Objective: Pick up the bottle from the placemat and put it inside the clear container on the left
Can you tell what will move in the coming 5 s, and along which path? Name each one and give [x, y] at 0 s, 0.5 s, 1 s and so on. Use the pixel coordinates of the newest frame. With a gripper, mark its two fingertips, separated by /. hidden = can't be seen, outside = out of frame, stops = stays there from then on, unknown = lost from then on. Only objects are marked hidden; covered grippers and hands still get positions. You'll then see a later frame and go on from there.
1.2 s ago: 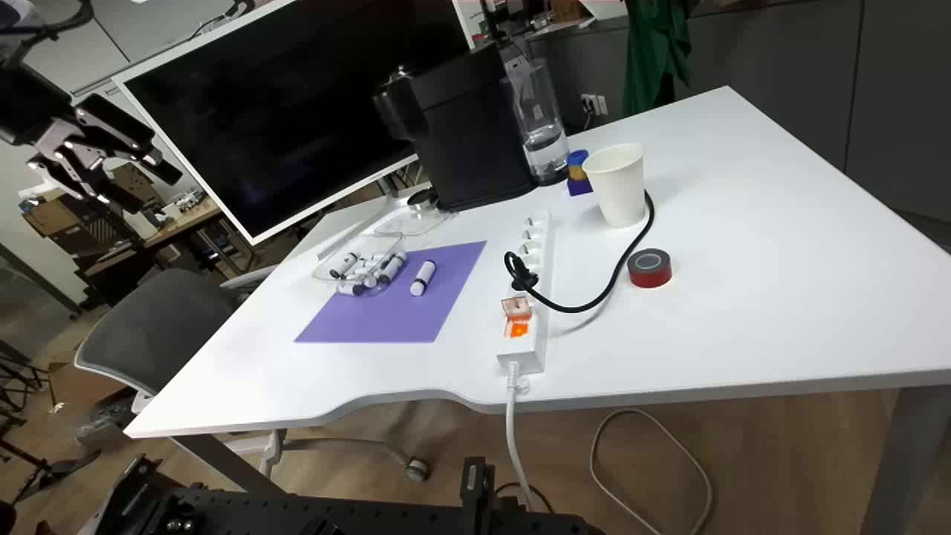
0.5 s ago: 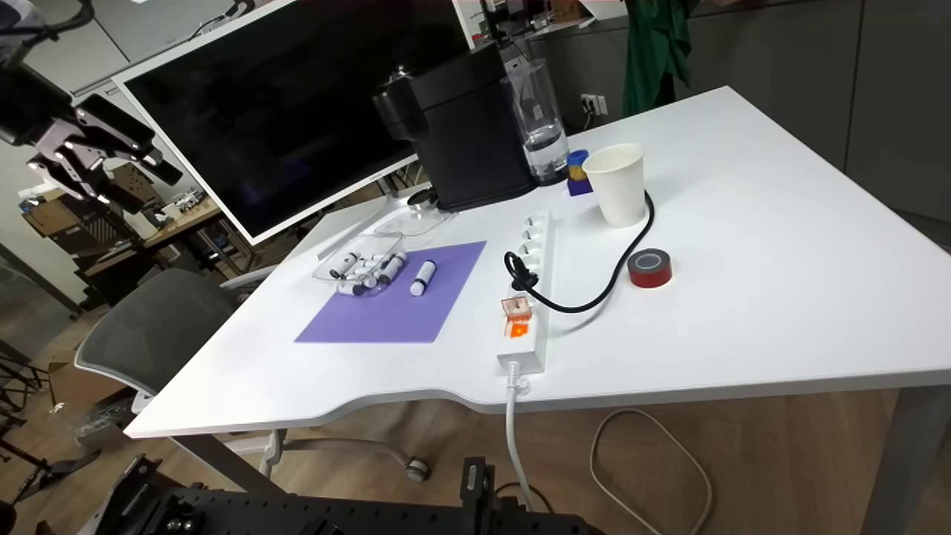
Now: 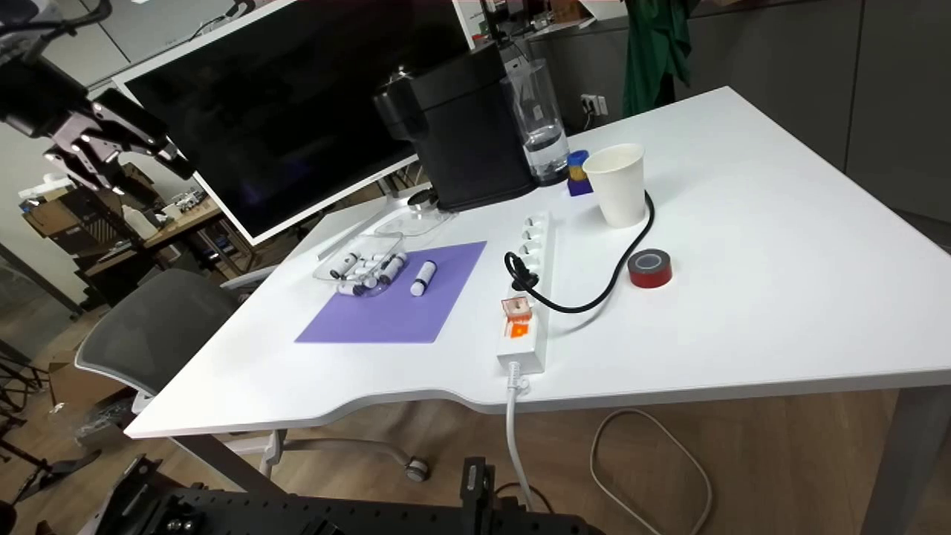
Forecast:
small white bottle with dark band: [423, 278] [423, 278] [423, 278] [423, 278] [423, 278] [423, 278] [424, 278] [425, 276] [409, 252] [390, 246] [369, 260]
black two-finger robot gripper: [152, 202]/[189, 174] [251, 169]/[295, 147] [306, 176]/[353, 158] [340, 204]/[386, 189] [374, 233]/[420, 219] [397, 267]/[443, 255] [406, 277]/[443, 267] [418, 276]/[433, 272] [401, 251]/[416, 247] [381, 240]/[397, 235] [357, 245]/[376, 238]

